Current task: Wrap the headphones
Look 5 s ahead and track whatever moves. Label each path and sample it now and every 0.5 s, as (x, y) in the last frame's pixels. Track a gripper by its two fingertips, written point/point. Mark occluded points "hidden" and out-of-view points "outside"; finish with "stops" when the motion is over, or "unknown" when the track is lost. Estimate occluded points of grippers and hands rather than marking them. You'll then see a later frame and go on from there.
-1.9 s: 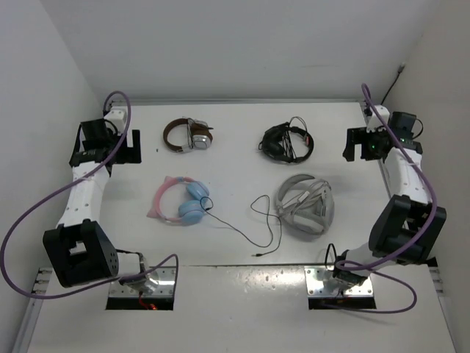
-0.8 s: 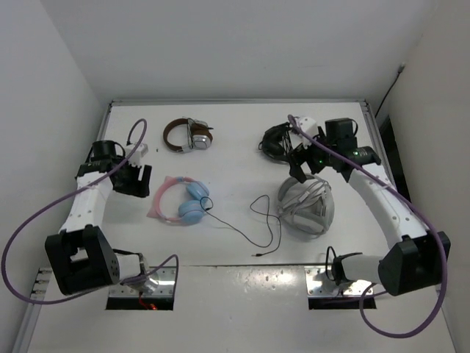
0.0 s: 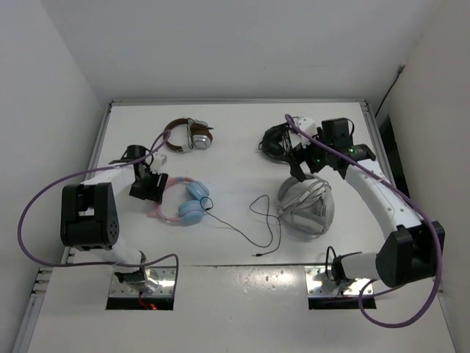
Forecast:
pink and blue cat-ear headphones: (181, 201) (181, 201) (179, 201) (172, 176) (169, 174) (168, 175) (167, 176) (169, 175) (181, 177) (187, 185) (188, 192)
robot's left gripper: (147, 199)/(161, 203) (157, 200)/(165, 203) (159, 197)/(159, 198) (147, 174)/(148, 174) (145, 175)/(146, 175) (144, 178)/(145, 178) (143, 178)/(144, 178) (146, 178)/(147, 178) (161, 175)/(162, 175) (165, 179)/(166, 179) (165, 184)/(166, 184)
robot's right gripper: (291, 173)/(311, 156) (292, 172)/(311, 156) (294, 169)/(310, 157) (256, 187)/(264, 172) (259, 211)/(260, 192) (259, 218)/(258, 200) (260, 214)/(260, 212) (233, 214)/(233, 213) (199, 182)/(199, 181) (199, 140)/(199, 139) (224, 114)/(225, 113)

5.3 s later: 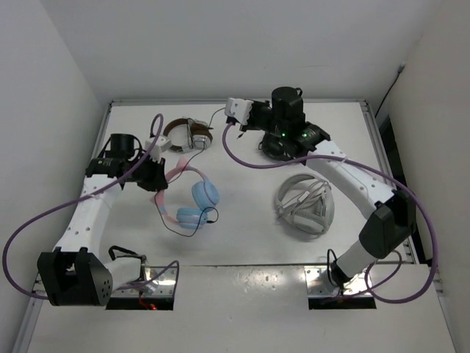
pink and blue cat-ear headphones: (189, 196) (183, 173) (168, 143) (142, 119) (122, 109) (120, 115) (125, 120) (141, 137) (168, 160) (183, 179) (194, 187)
robot's left gripper: (167, 185)/(168, 186) (157, 165)/(158, 165) (145, 149)/(146, 149) (118, 133)/(119, 132) (104, 131)/(105, 129) (101, 140)/(102, 139) (109, 143)/(110, 142) (118, 153)/(119, 153) (140, 162)/(142, 161) (154, 168)/(155, 169) (169, 170)/(170, 170)
robot's right gripper: (237, 107)/(237, 106) (257, 131)/(257, 130) (259, 155)/(259, 154) (249, 193)/(249, 192) (239, 222)/(239, 221) (224, 233)/(224, 232) (208, 247)/(208, 246) (194, 231)/(193, 229) (195, 174)/(195, 172) (223, 124)/(223, 122) (230, 120)/(230, 119)

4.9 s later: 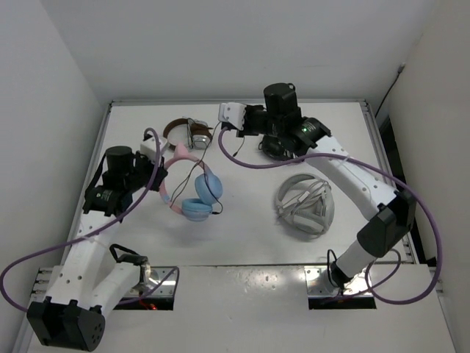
pink and blue cat-ear headphones: (193, 188) (197, 166) (196, 153) (191, 155) (183, 155) (181, 158) stops
robot's left gripper: (166, 171)/(168, 172) (171, 157)/(173, 157) (169, 152)/(170, 151) (168, 168)/(169, 167) (159, 170)/(160, 169) (156, 174)/(157, 173) stops
robot's right gripper: (231, 119)/(231, 117) (233, 126)/(233, 125) (218, 164)/(218, 164) (214, 179)/(215, 180) (212, 200)/(216, 202) (217, 171)/(221, 165) (224, 162)/(231, 161) (216, 156)/(225, 157) (212, 153)/(221, 154) (214, 156)/(223, 156) (219, 155)/(221, 155)

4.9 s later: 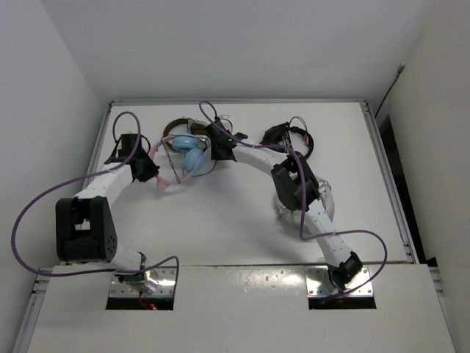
pink and blue cat-ear headphones: (180, 159) (178, 158) (180, 153) (179, 147) (185, 149) (195, 160) (205, 177) (210, 190) (209, 196) stops
robot's left gripper: (155, 174)/(157, 173) (155, 174)/(156, 173) (159, 171)/(160, 170) (160, 166)/(161, 165) (163, 166)/(163, 165) (171, 170)/(172, 170) (183, 175)/(184, 175) (185, 182)/(186, 183) (187, 191)/(188, 191) (188, 193)/(190, 193) (180, 191)/(195, 195)
robot's right gripper: (217, 155)/(223, 155) (223, 159)/(224, 158) (214, 182)/(215, 181) (213, 184)/(213, 183) (194, 200)/(195, 199) (187, 192)/(188, 191) (196, 160)/(197, 159) (209, 160)/(210, 160) (214, 170)/(215, 169) (219, 172)/(220, 172) (219, 173)/(220, 173)

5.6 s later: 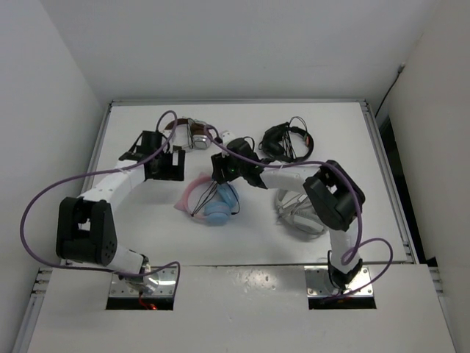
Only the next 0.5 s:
robot's right gripper: (213, 176)/(224, 171) (245, 143)/(263, 133)

